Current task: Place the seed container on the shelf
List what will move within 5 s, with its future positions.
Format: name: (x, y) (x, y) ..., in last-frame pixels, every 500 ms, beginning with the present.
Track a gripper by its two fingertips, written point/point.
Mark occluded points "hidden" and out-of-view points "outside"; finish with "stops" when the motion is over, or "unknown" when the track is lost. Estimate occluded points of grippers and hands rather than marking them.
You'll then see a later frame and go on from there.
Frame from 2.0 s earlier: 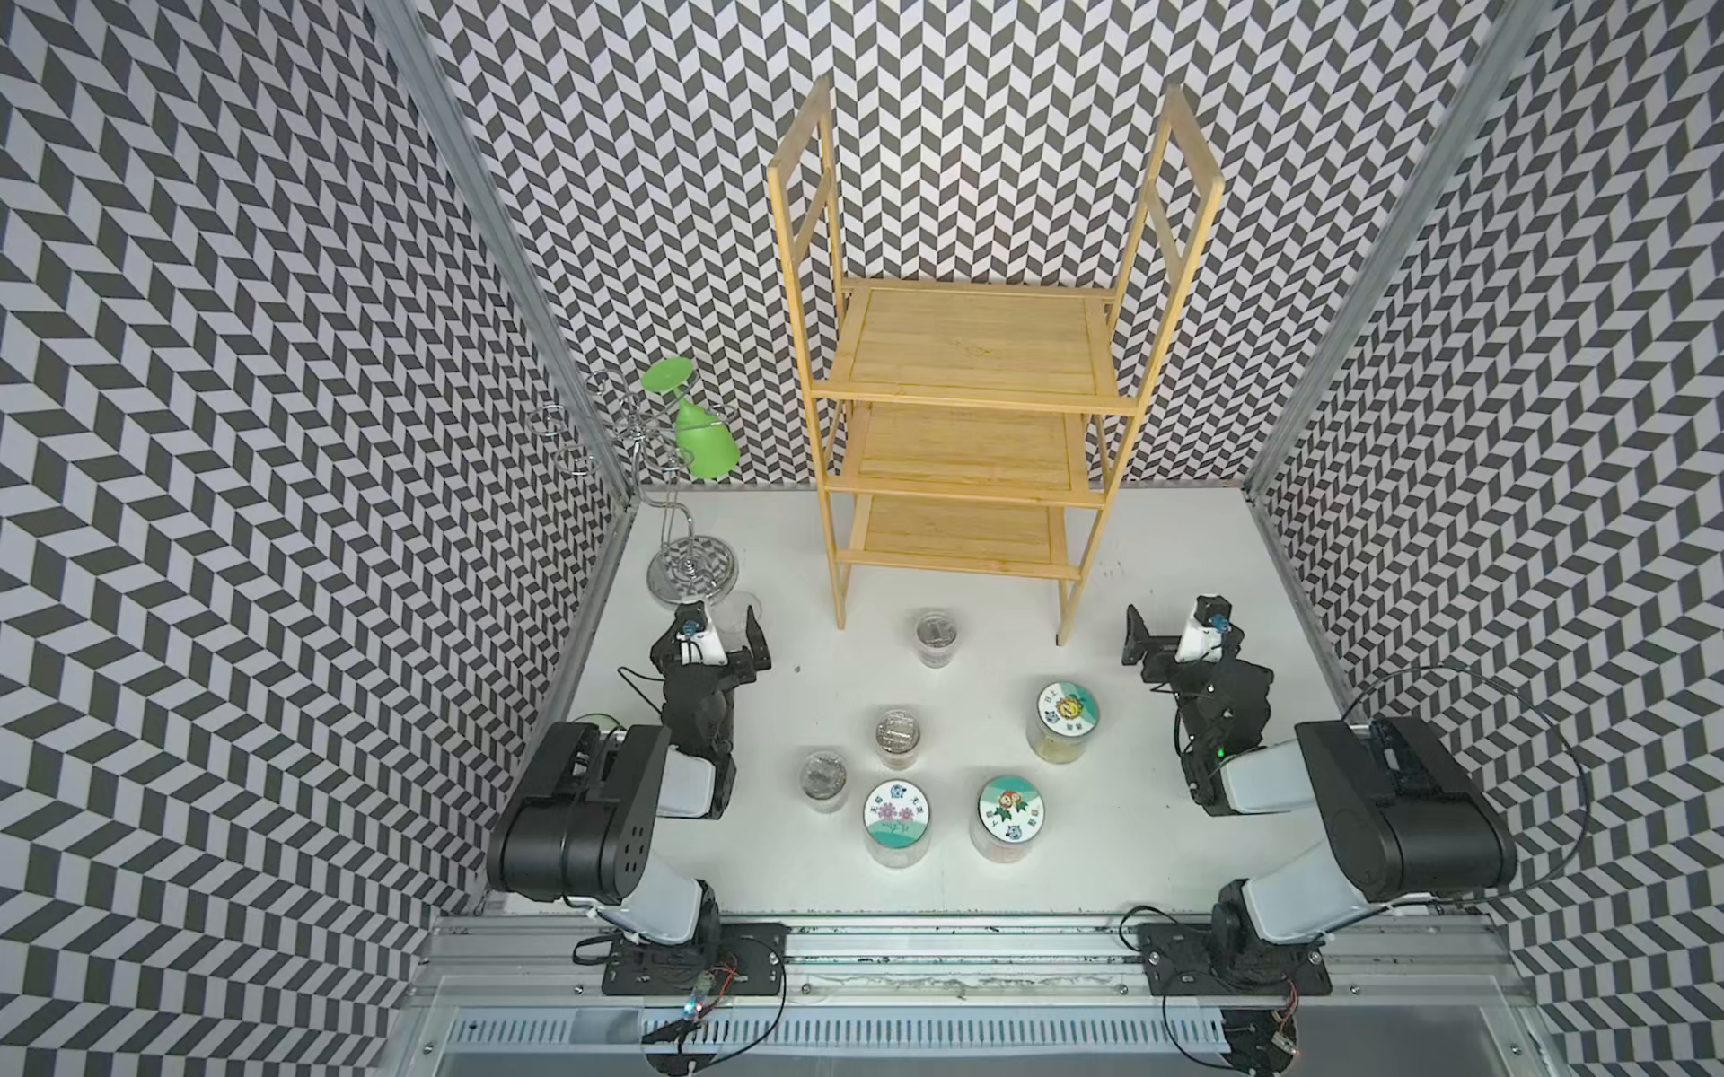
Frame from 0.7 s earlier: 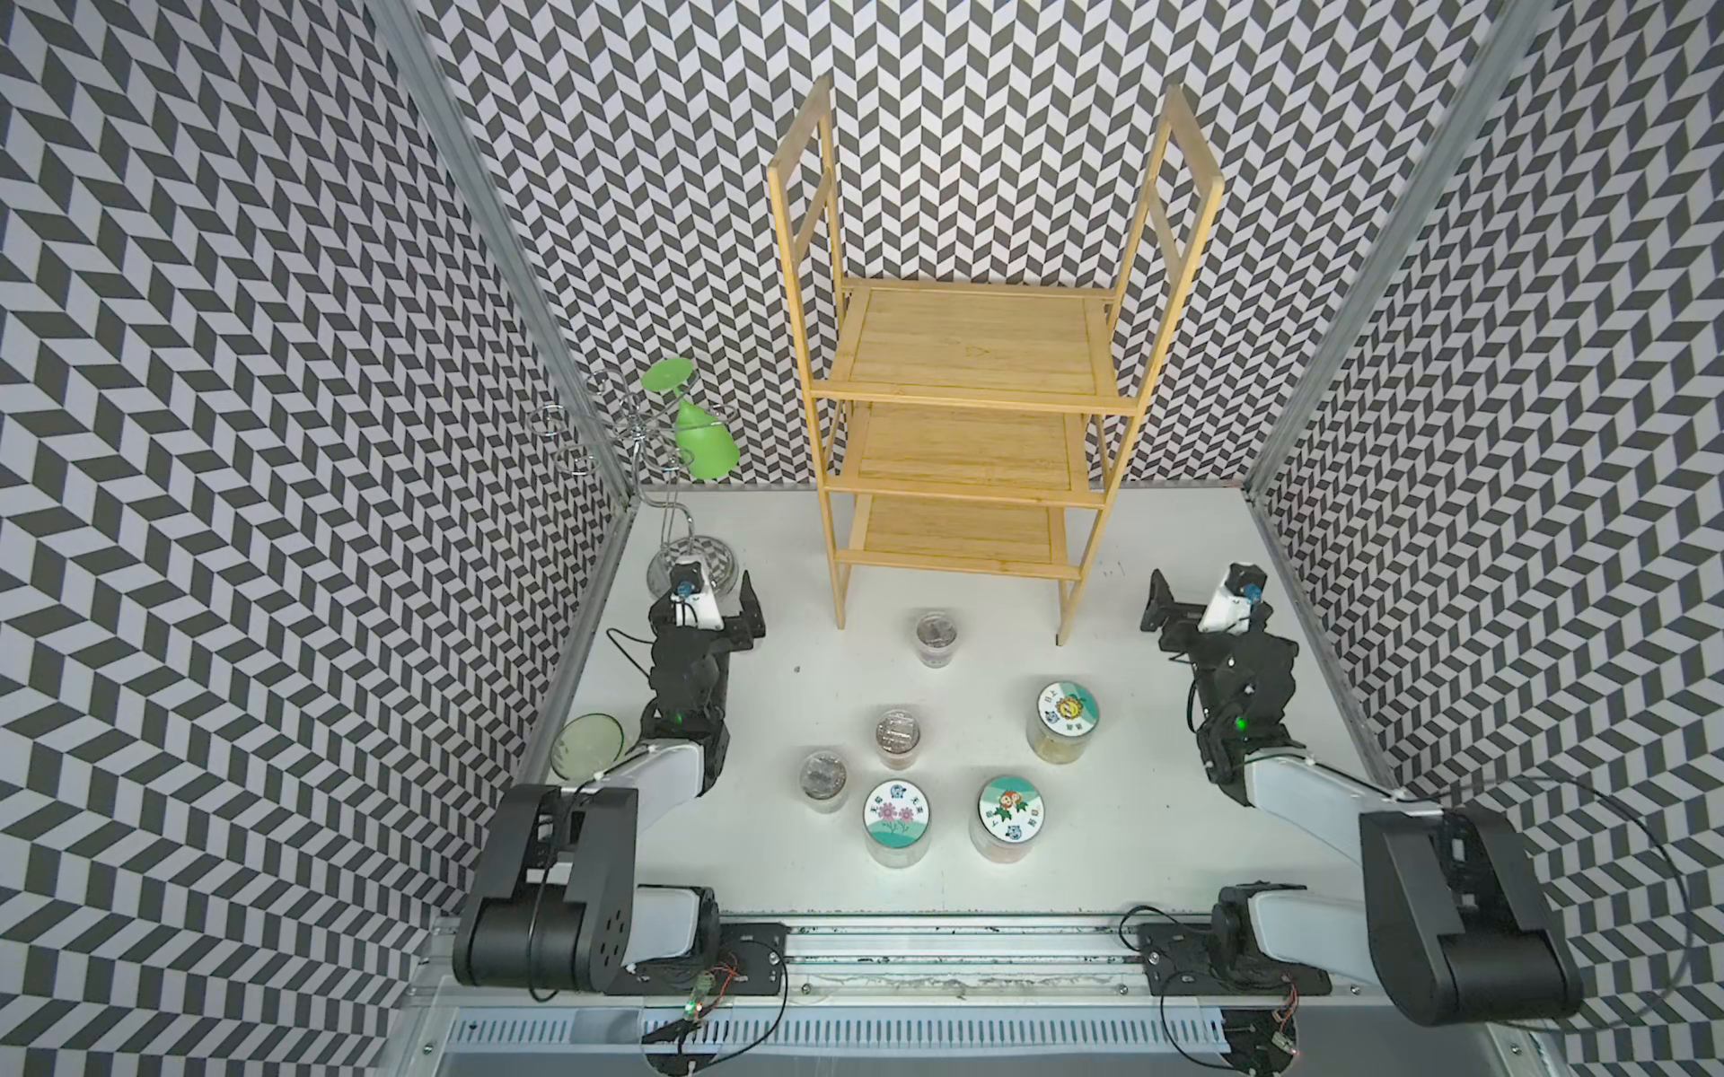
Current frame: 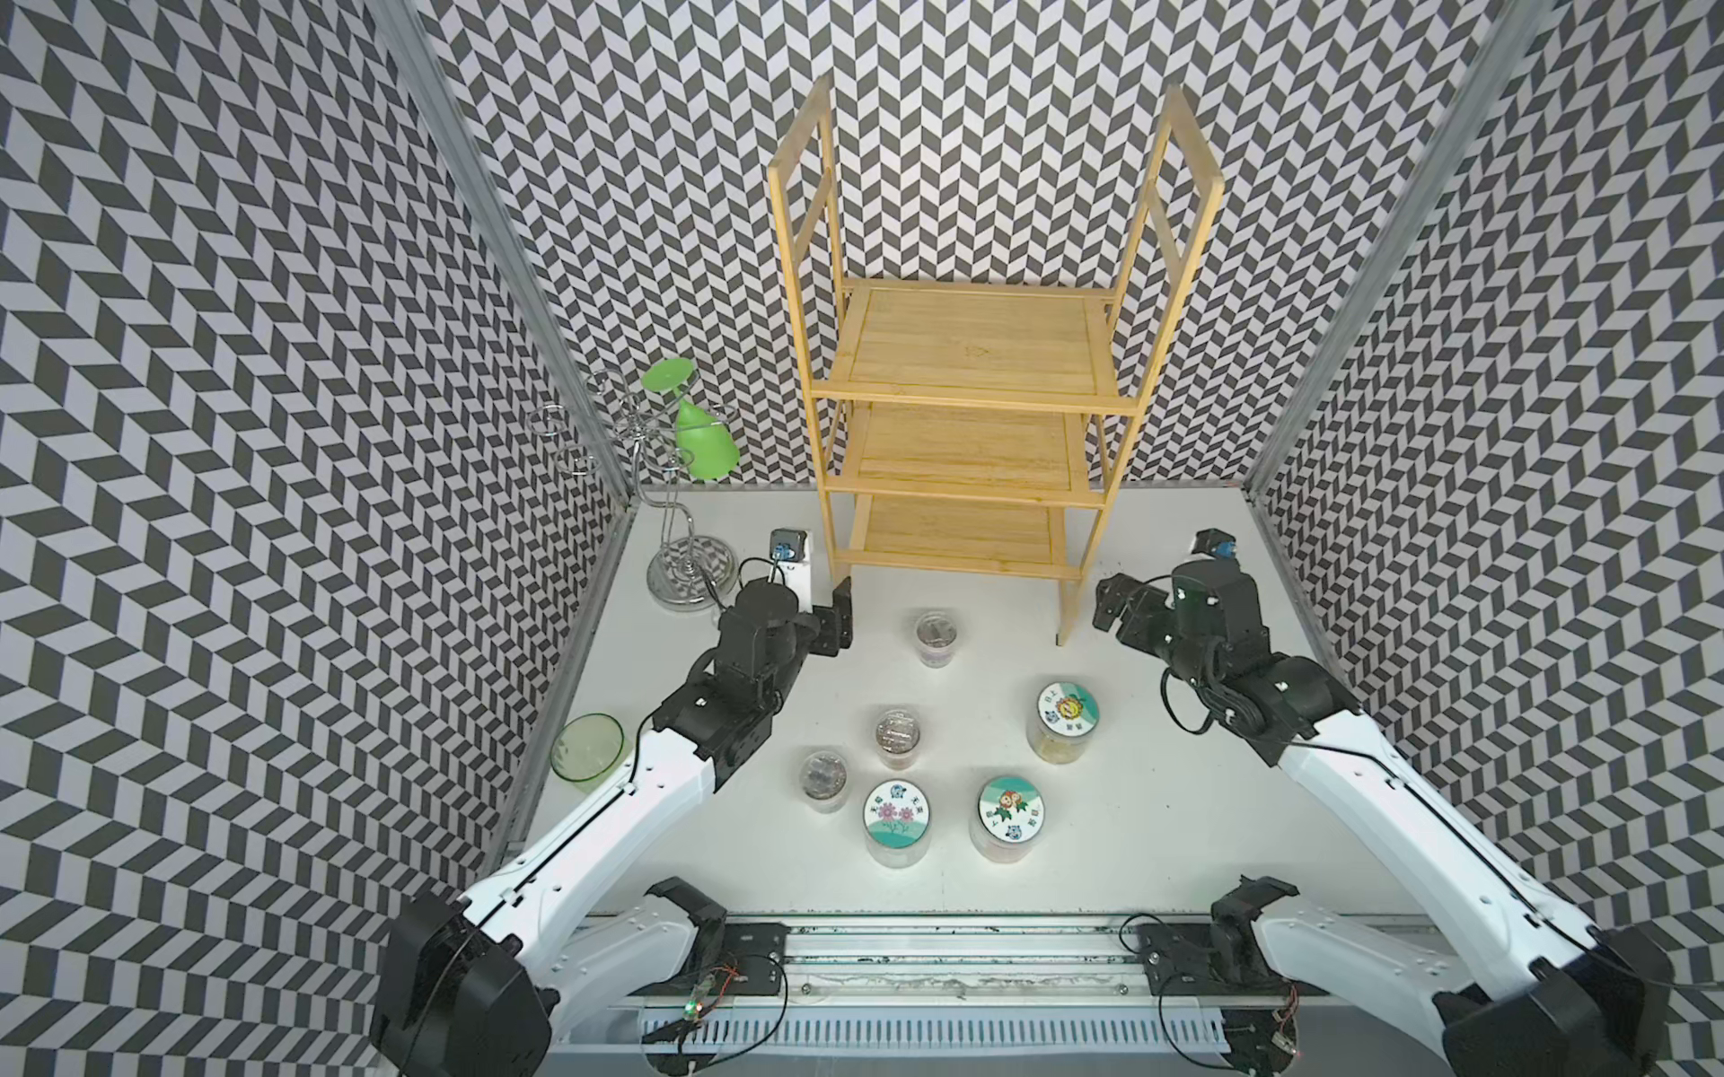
seed container with orange label: (1008, 819) (1008, 819) (1008, 819) (1008, 819) (1008, 819) (1008, 819) (1004, 808) (999, 780) (998, 750) (997, 720) (995, 720)
robot's left gripper: (788, 574)/(846, 581) (792, 640)/(851, 638) (784, 683)/(846, 672) (782, 691)/(848, 677) (785, 693)/(851, 679) (785, 693)/(852, 679) (786, 692)/(853, 681) (801, 667)/(865, 668) (819, 652)/(880, 689) (899, 707)/(952, 785) (929, 685)/(982, 761)
robot's right gripper: (1101, 586)/(1167, 613) (1044, 684)/(1118, 704) (992, 779)/(1071, 774) (973, 805)/(1050, 796) (971, 819)/(1047, 807) (976, 830)/(1051, 816) (976, 830)/(1040, 817) (956, 770)/(1022, 760) (968, 723)/(1030, 728) (972, 694)/(1029, 705) (969, 700)/(1022, 709)

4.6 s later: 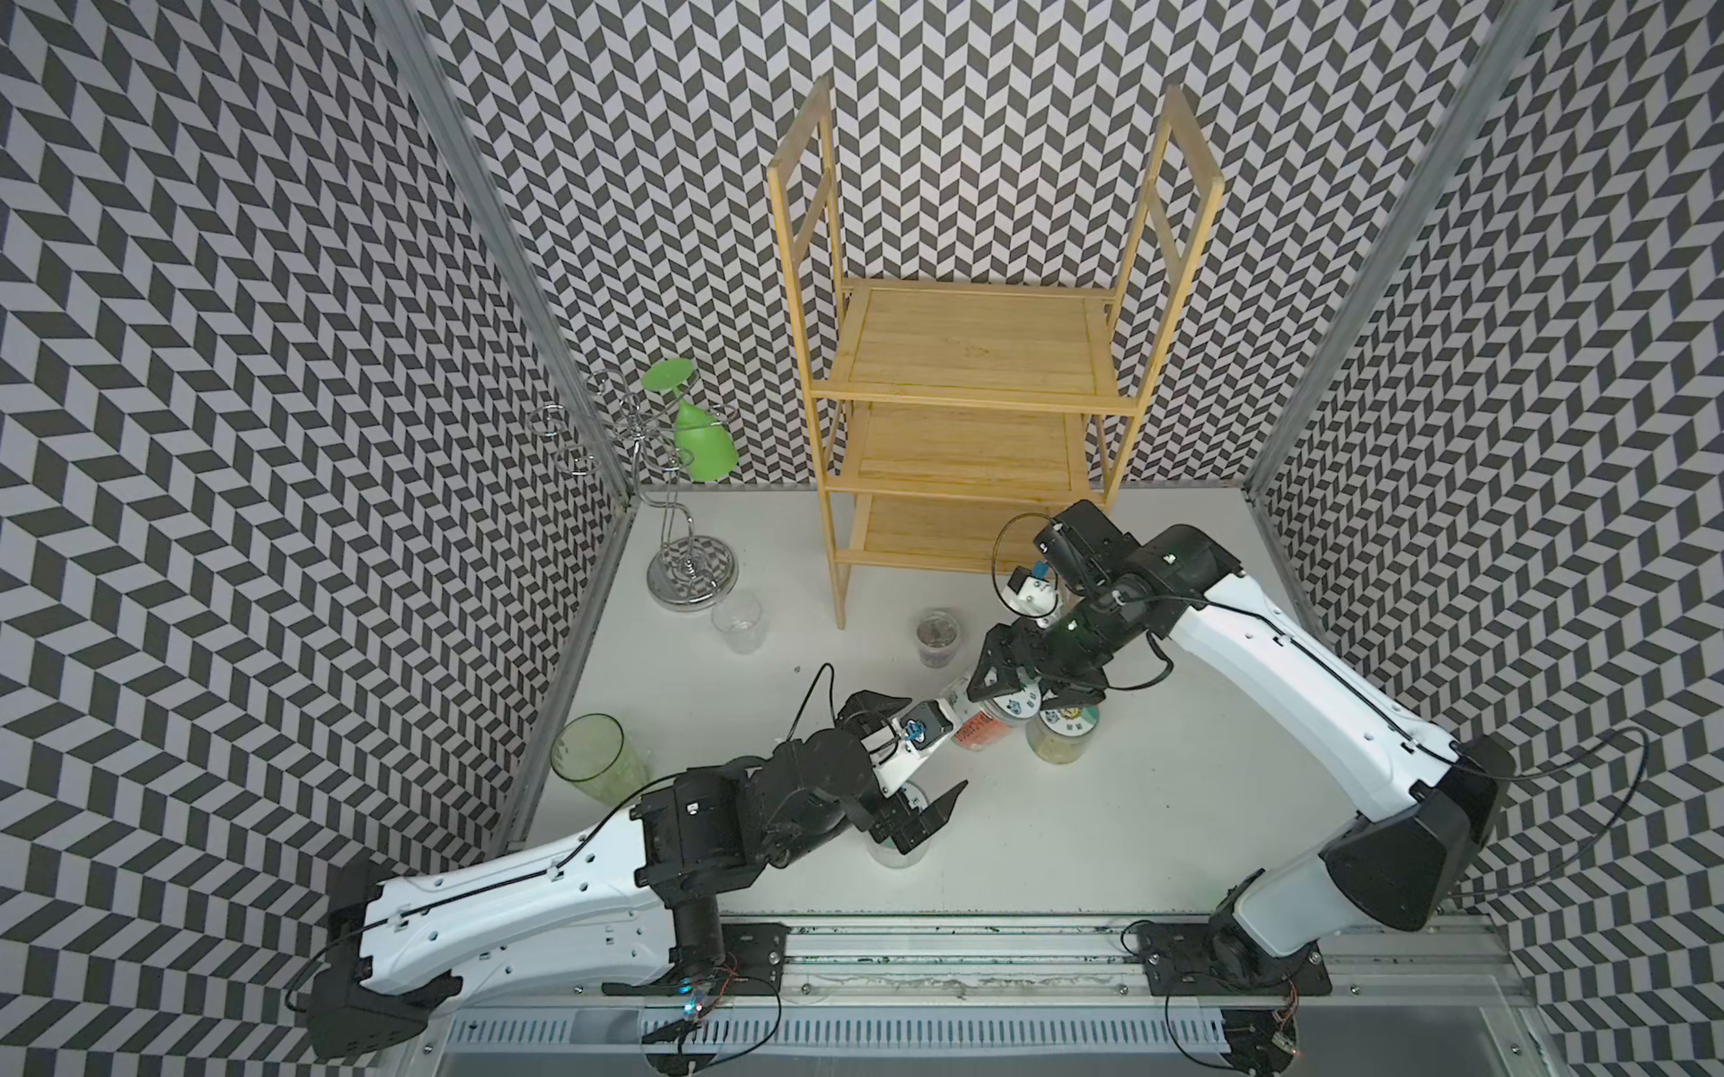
seed container with orange label: (997, 714) (995, 721) (993, 729) (991, 736) (990, 738) (988, 741) (984, 742) (976, 738) (961, 728) (940, 645) (952, 489)
robot's left gripper: (908, 701)/(960, 779) (934, 685)/(986, 761) (943, 686)/(993, 761) (952, 686)/(1001, 761) (957, 694)/(1002, 763) (957, 703)/(996, 765) (956, 705)/(993, 765) (946, 704)/(983, 763) (934, 700)/(972, 758) (904, 618)/(954, 667) (906, 465)/(974, 502)
robot's right gripper: (972, 695)/(1028, 706) (968, 703)/(1021, 712) (971, 711)/(1021, 720) (971, 722)/(1021, 728) (970, 727)/(1020, 731) (967, 731)/(1017, 735) (962, 731)/(1019, 737) (965, 711)/(1021, 723) (983, 686)/(1039, 704) (1035, 645)/(1096, 670) (1044, 682)/(1110, 704)

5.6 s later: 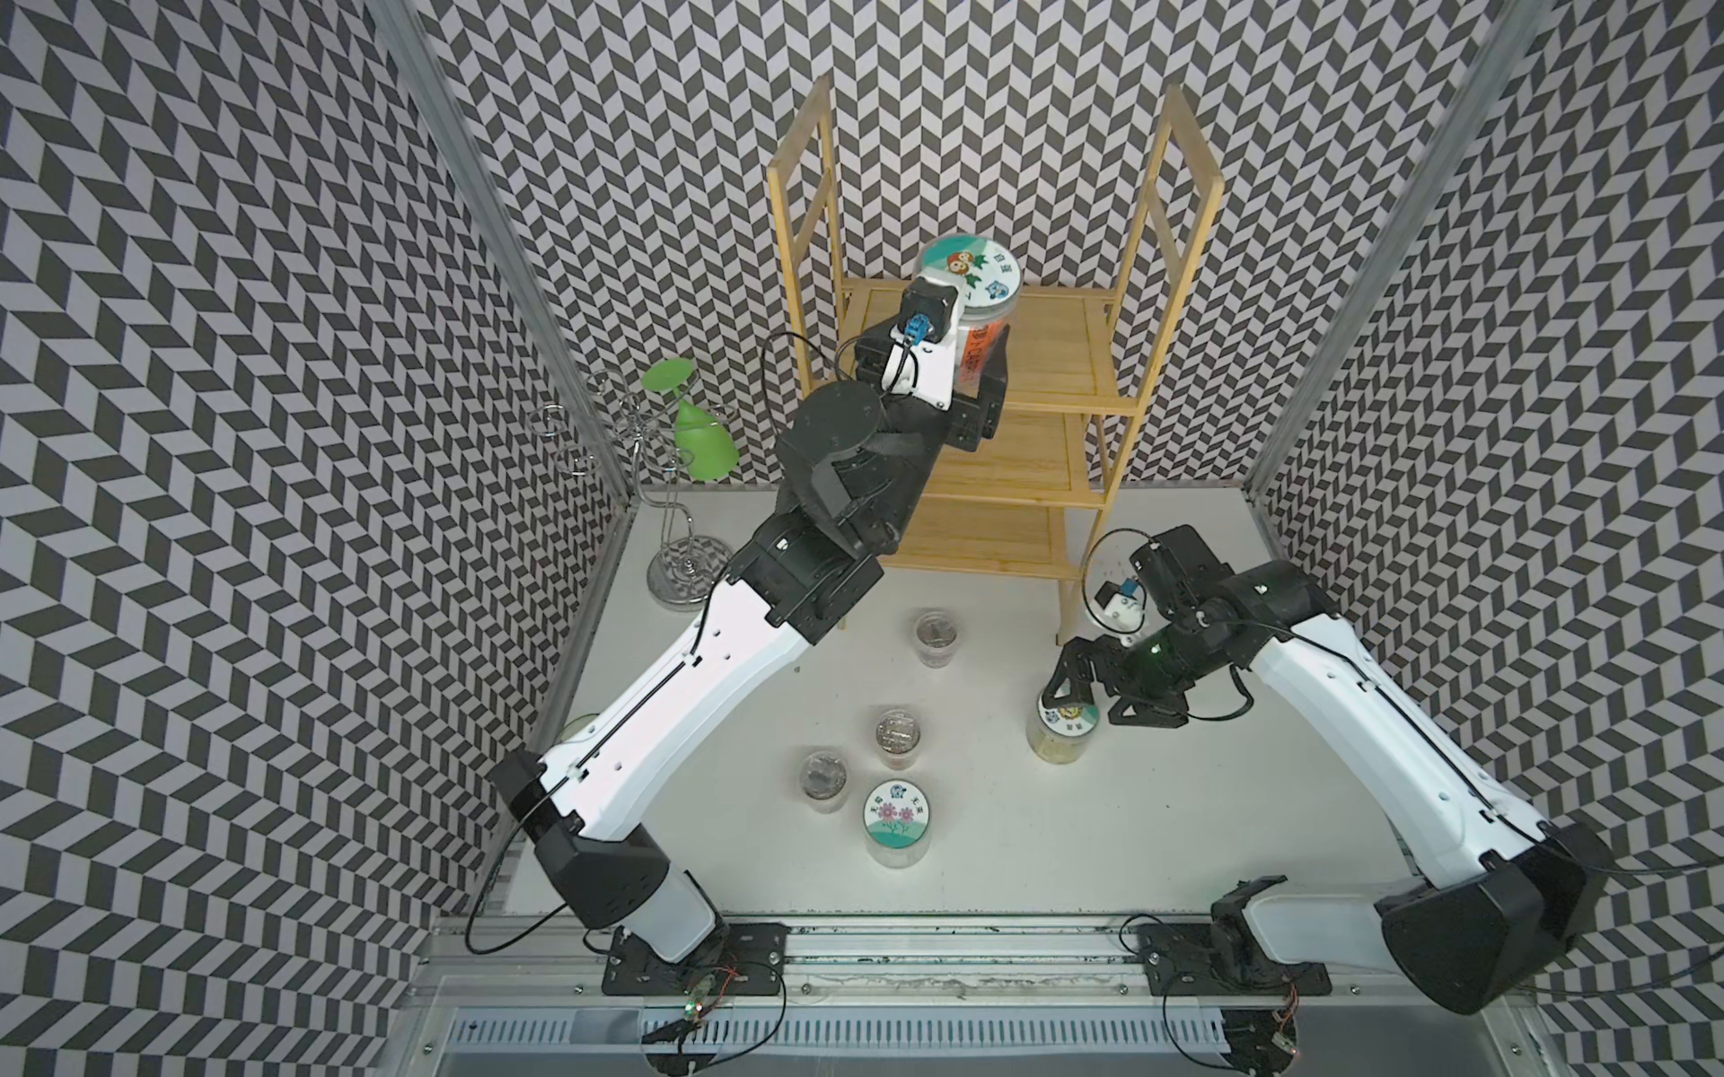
seed container with orange label: (967, 302) (927, 267) (900, 261) (910, 296) (901, 302) (895, 307) stops
robot's left gripper: (919, 305)/(999, 329) (879, 274)/(956, 281) (859, 275)/(930, 277) (874, 297)/(941, 303) (864, 304)/(930, 309) (855, 312)/(924, 315) (850, 311)/(930, 314) (838, 307)/(928, 309) (844, 327)/(934, 331) (846, 336)/(941, 341) (857, 347)/(954, 359)

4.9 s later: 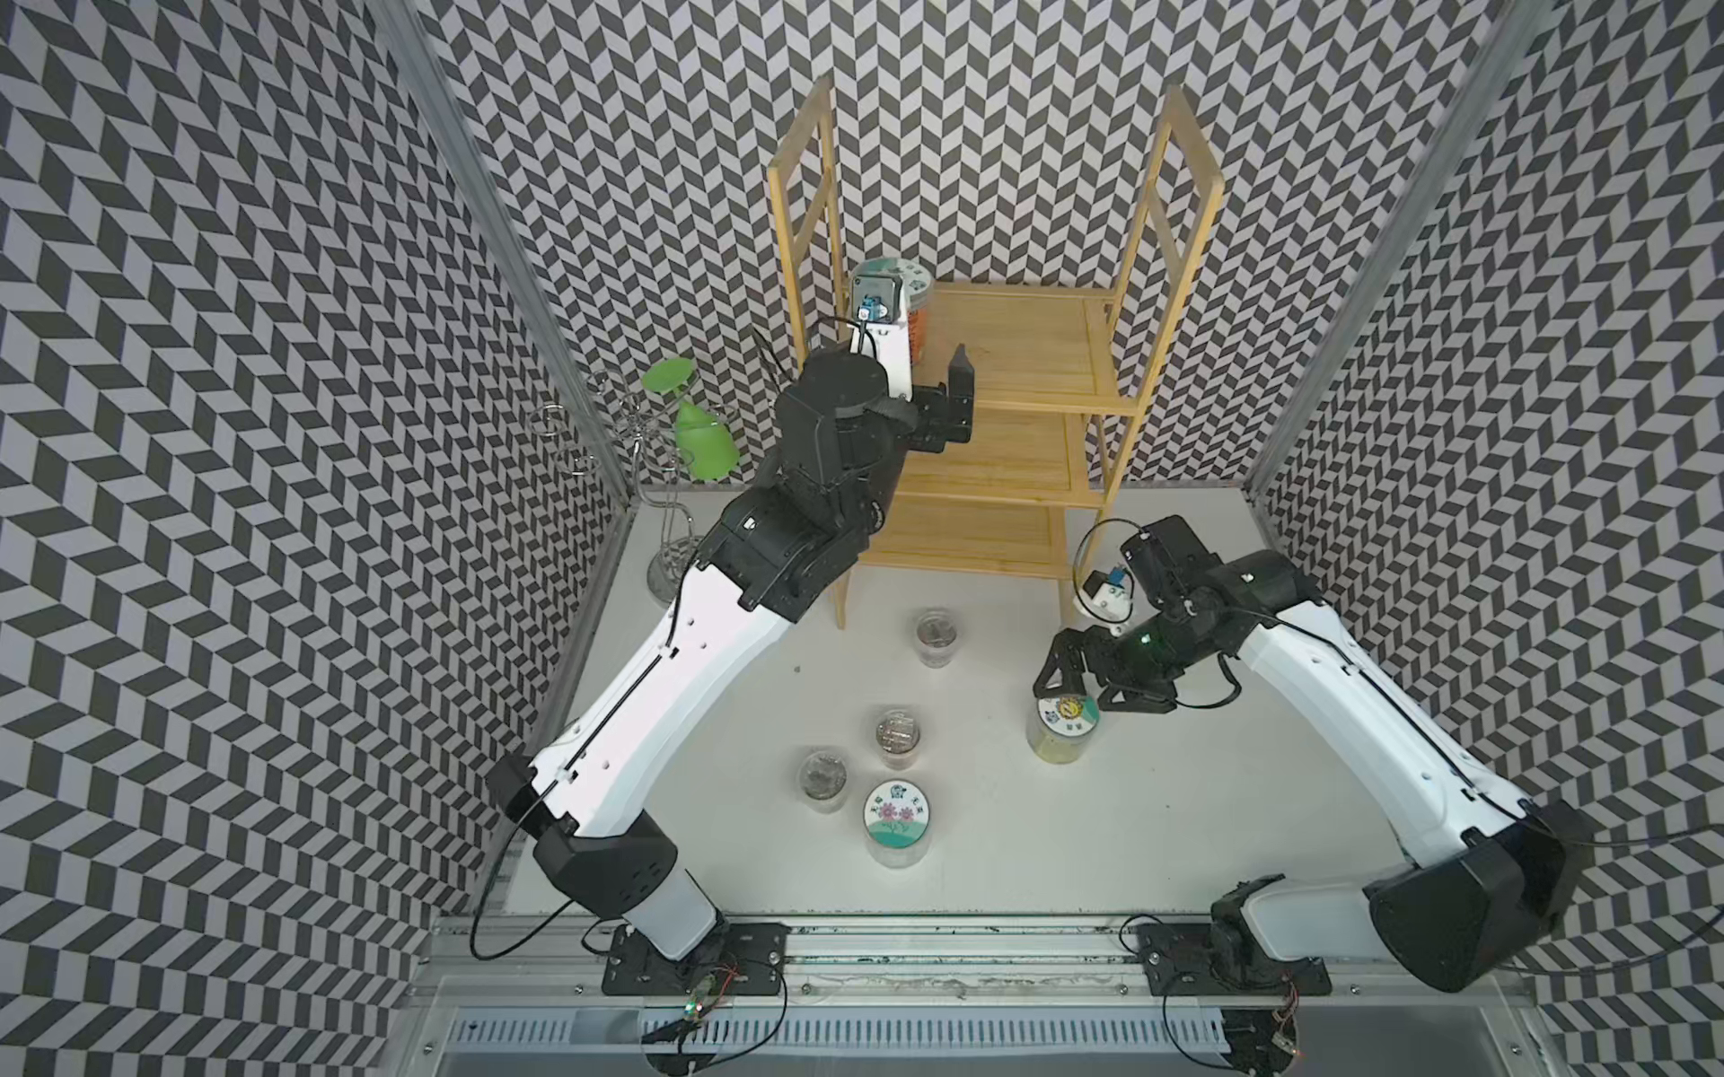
robot's left gripper: (861, 342)/(959, 351) (796, 433)/(886, 447) (756, 505)/(840, 514) (754, 543)/(834, 550) (761, 575)/(838, 580) (753, 609)/(827, 611) (720, 652)/(790, 637) (701, 676)/(769, 656) stops
robot's right gripper: (1036, 693)/(1098, 706) (1039, 688)/(1103, 700) (1044, 687)/(1111, 699) (1040, 696)/(1109, 708) (1014, 738)/(1088, 742) (990, 767)/(1065, 764) (912, 834)/(984, 804) (869, 847)/(940, 809) (861, 850)/(930, 808) (864, 849)/(931, 806) (874, 844)/(933, 808)

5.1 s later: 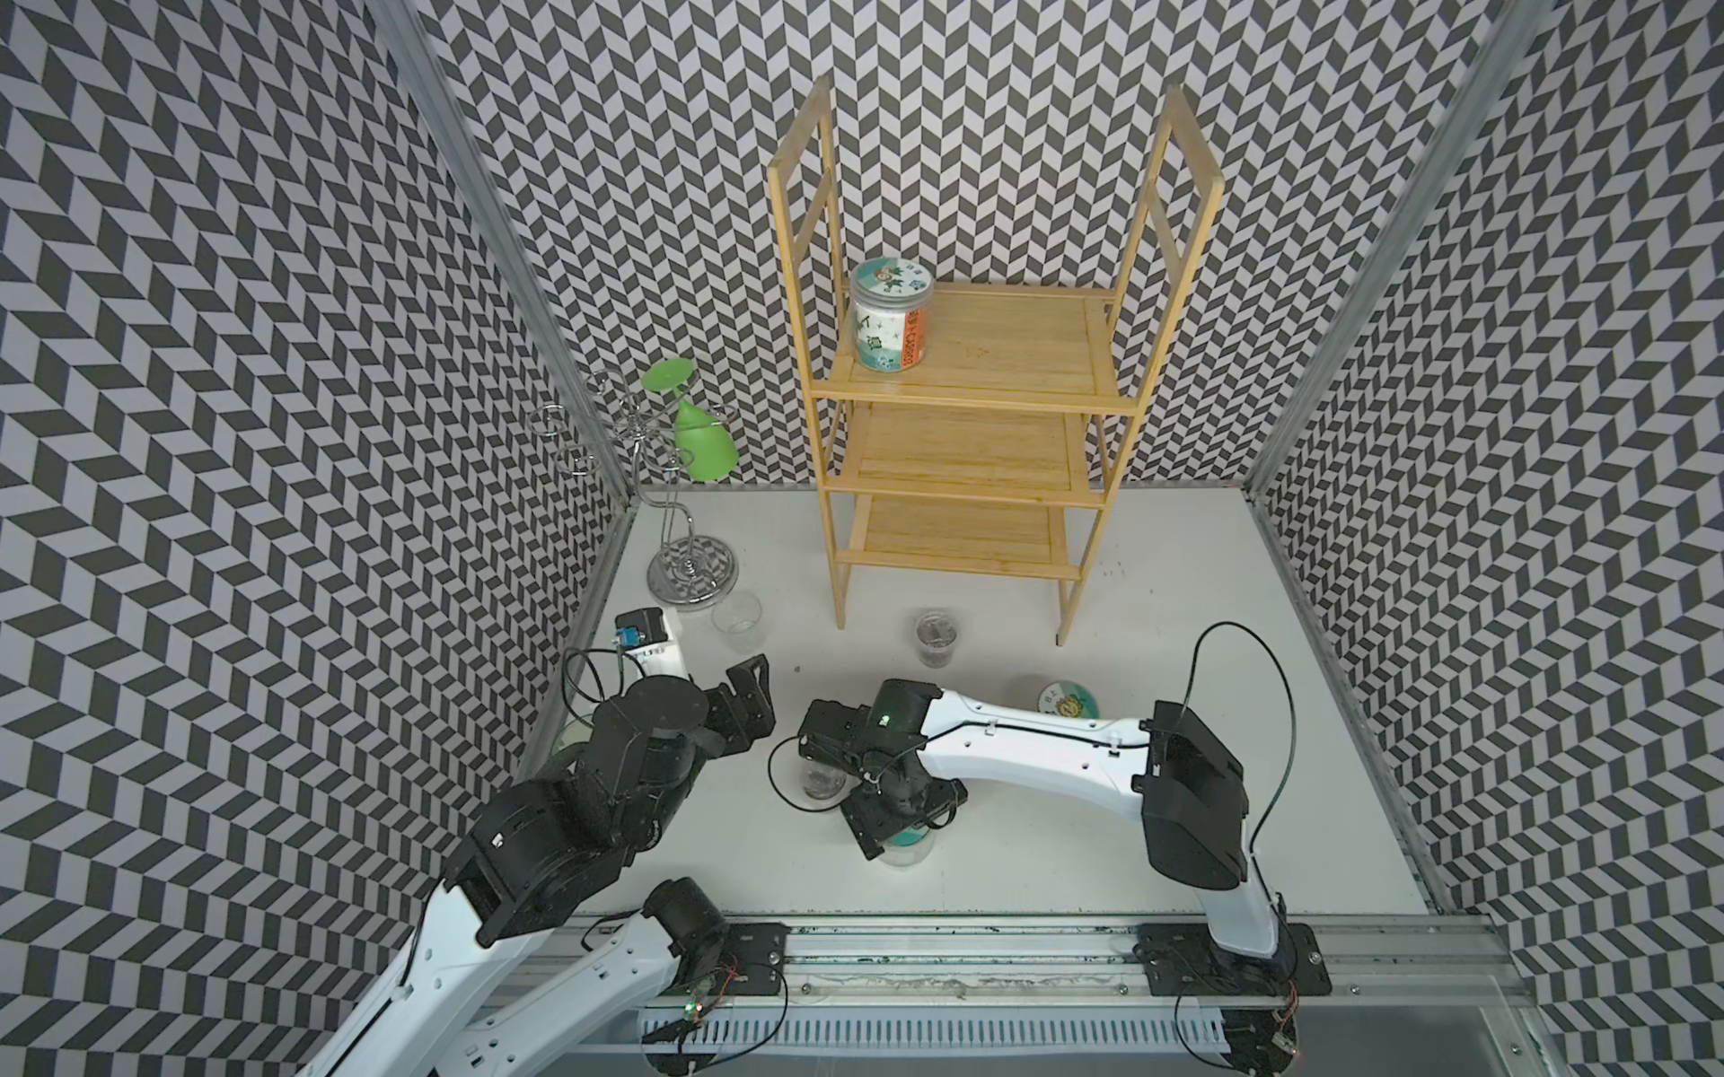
seed container with pink flower label: (902, 821) (938, 776) (974, 731) (1002, 695) (999, 698) (997, 700) (991, 706) (980, 716) (977, 713) (972, 708) (958, 697)
robot's left gripper: (694, 678)/(764, 661) (704, 661)/(779, 656) (796, 652)/(865, 699) (873, 659)/(921, 735) (921, 665)/(956, 750) (950, 679)/(976, 767) (956, 667)/(985, 752) (962, 669)/(991, 752) (966, 677)/(991, 751) (966, 680)/(988, 745) (944, 668)/(969, 730)
robot's right gripper: (876, 840)/(936, 805) (908, 762)/(974, 746) (977, 695)/(1042, 699) (983, 684)/(1044, 691) (978, 689)/(1035, 695) (978, 692)/(1032, 697) (972, 703)/(1026, 705) (965, 715)/(1018, 714) (961, 718)/(1014, 716) (959, 717)/(1014, 714) (960, 690)/(1021, 691)

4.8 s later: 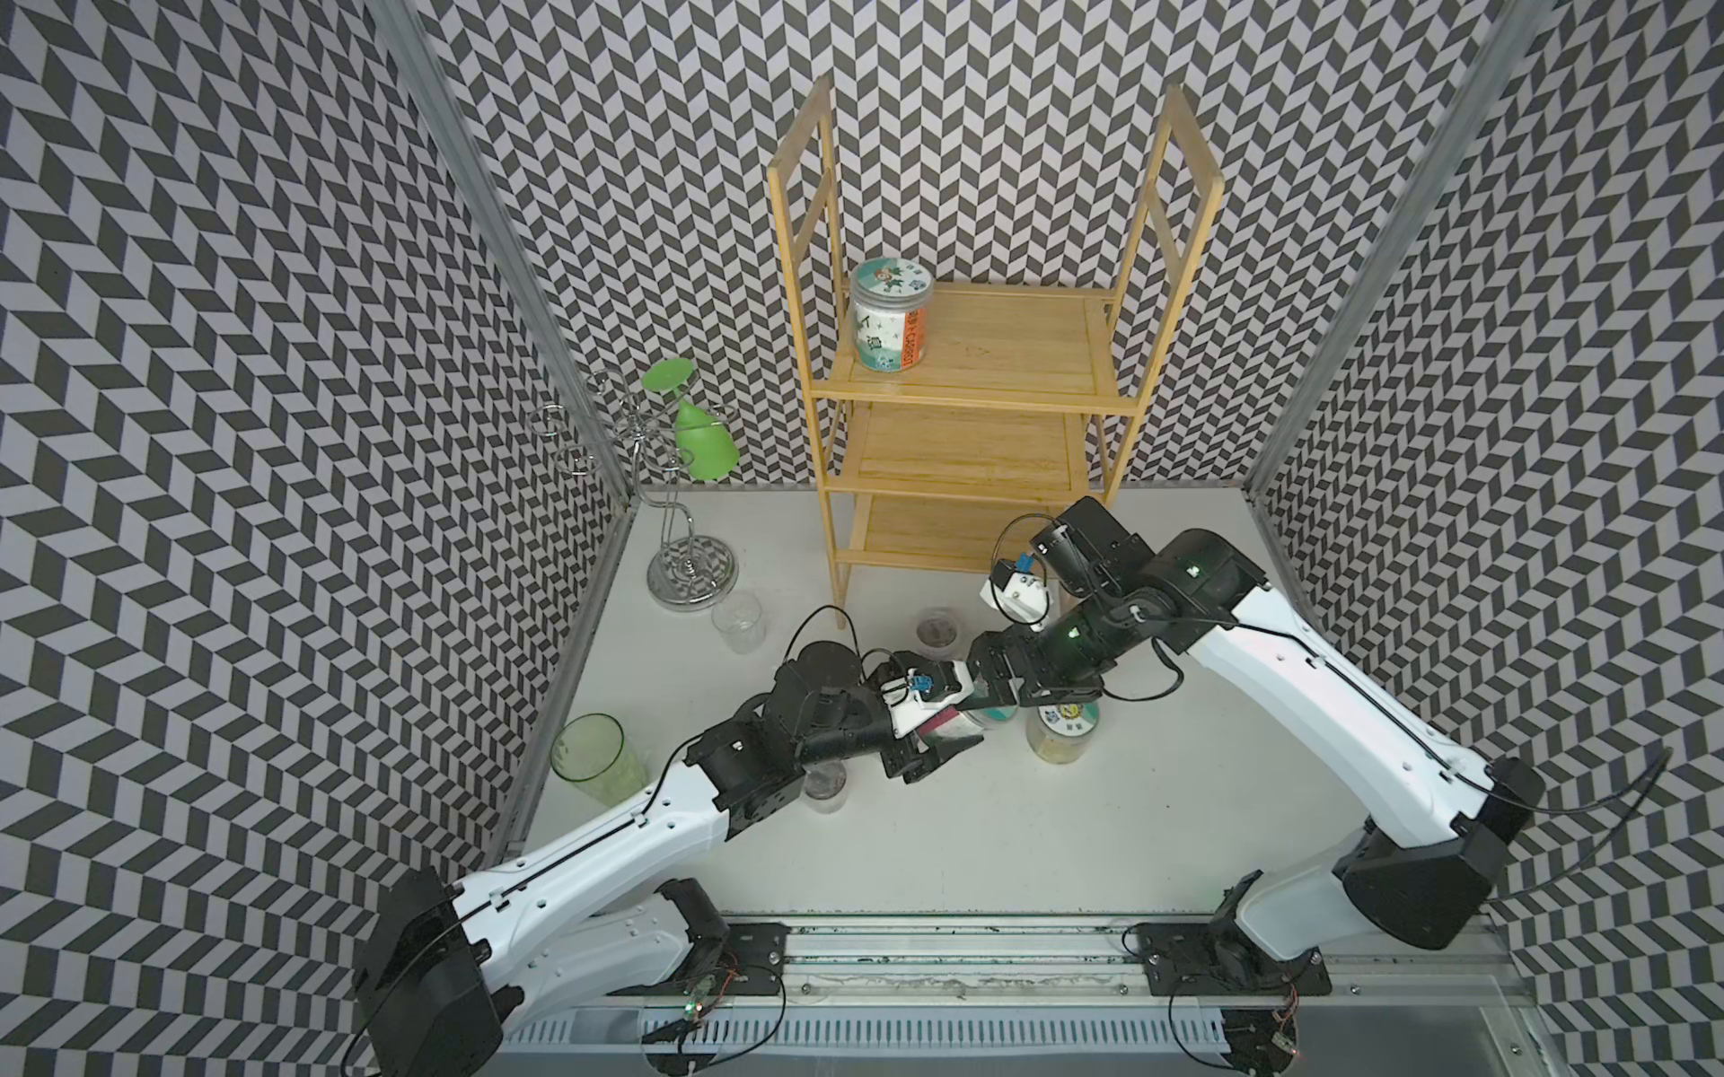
seed container with pink flower label: (970, 705) (941, 673) (926, 582) (943, 469) (982, 392) (1021, 314) (1027, 305) (1009, 309) (1000, 315) (994, 321) (989, 326)
robot's left gripper: (956, 673)/(979, 736) (925, 659)/(952, 719) (910, 557)/(951, 617) (916, 436)/(974, 485) (949, 345)/(1016, 382) (986, 294)/(1059, 324) (991, 295)/(1061, 316) (966, 302)/(1036, 319) (953, 305)/(1030, 322) (948, 306)/(1029, 322) (939, 309)/(1025, 324)
robot's right gripper: (956, 705)/(1018, 703) (983, 656)/(1045, 664) (1021, 684)/(1090, 693) (1029, 712)/(1098, 721) (1034, 728)/(1102, 737) (1046, 715)/(1112, 726) stops

